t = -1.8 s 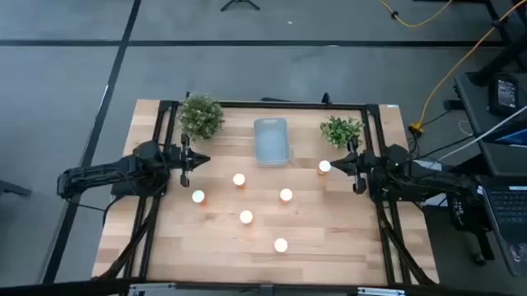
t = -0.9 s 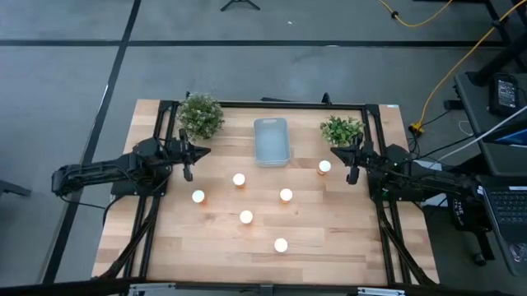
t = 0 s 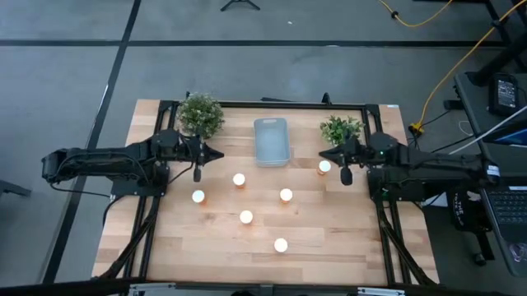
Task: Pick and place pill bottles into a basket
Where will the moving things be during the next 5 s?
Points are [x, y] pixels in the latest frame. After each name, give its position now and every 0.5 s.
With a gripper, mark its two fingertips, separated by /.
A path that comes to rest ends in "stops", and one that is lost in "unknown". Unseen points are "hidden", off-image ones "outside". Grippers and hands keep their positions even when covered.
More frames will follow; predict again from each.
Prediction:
robot's left gripper: [224, 155]/[224, 156] [224, 152]/[224, 159] [225, 149]/[224, 162] [225, 150]/[226, 162] [232, 160]/[233, 172] [230, 170]/[231, 182] [230, 174]/[231, 185] [234, 176]/[236, 187] [237, 173]/[239, 185] stops

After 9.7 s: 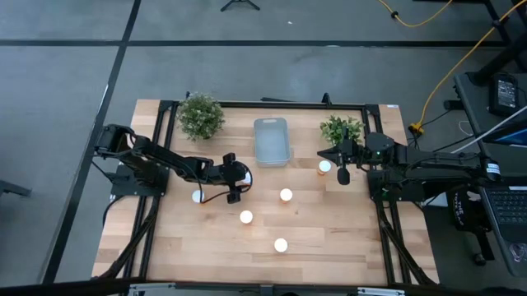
orange pill bottle with white cap: [246, 179] [246, 177] [245, 175] [242, 157] [246, 148] [259, 134] [268, 132] [276, 131] stops
robot's left gripper: [247, 173]/[249, 185] [247, 174]/[248, 184] [247, 171]/[247, 182] [243, 151]/[245, 163] [247, 142]/[250, 152] [260, 128]/[262, 138] [273, 122]/[273, 132] [278, 127]/[278, 137] stops

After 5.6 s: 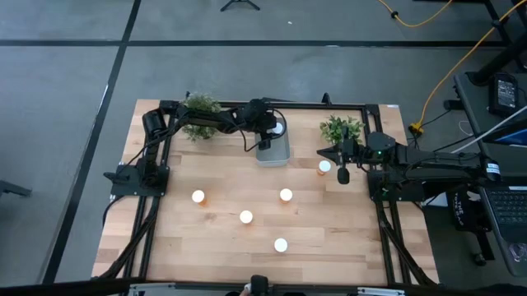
robot's left gripper: [278, 125]/[279, 134] [278, 125]/[279, 135] [279, 123]/[280, 134] [280, 122]/[281, 133] [280, 122]/[281, 133] [275, 119]/[275, 132] [249, 124]/[249, 136] [230, 153]/[230, 155] [226, 165]/[226, 165] stops
robot's right gripper: [317, 153]/[317, 153] [317, 153]/[317, 153] [317, 153]/[317, 153] [317, 153]/[317, 153] [317, 153]/[317, 153] [318, 153]/[318, 153] [318, 154]/[318, 154] [318, 154]/[318, 154] [316, 158]/[316, 158] [321, 168]/[321, 168] [330, 179]/[330, 179]

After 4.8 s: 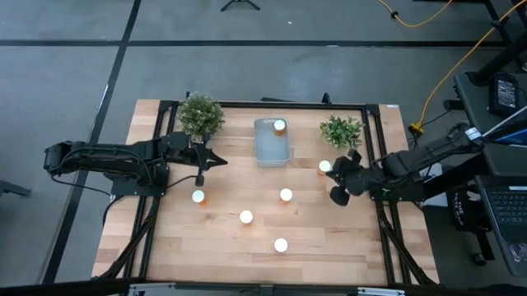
robot's right gripper: [327, 176]/[327, 176] [330, 183]/[330, 183] [326, 187]/[333, 180] [329, 193]/[339, 184] [327, 184]/[337, 177] [323, 178]/[334, 172] [320, 173]/[331, 167] [319, 170]/[330, 164] stops

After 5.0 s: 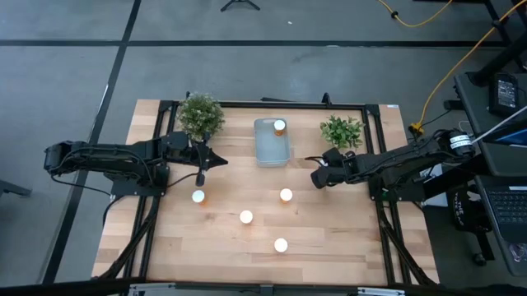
orange pill bottle with white cap: [322, 167] [318, 165] [306, 157] [291, 146] [291, 127] [285, 132] [280, 136] stops
robot's right gripper: [320, 168]/[328, 162] [314, 168]/[323, 162] [302, 159]/[309, 149] [290, 150]/[293, 139] [290, 133]/[293, 122] [281, 133]/[282, 122] [280, 141]/[279, 130] [280, 140]/[279, 130] [280, 143]/[278, 133] stops

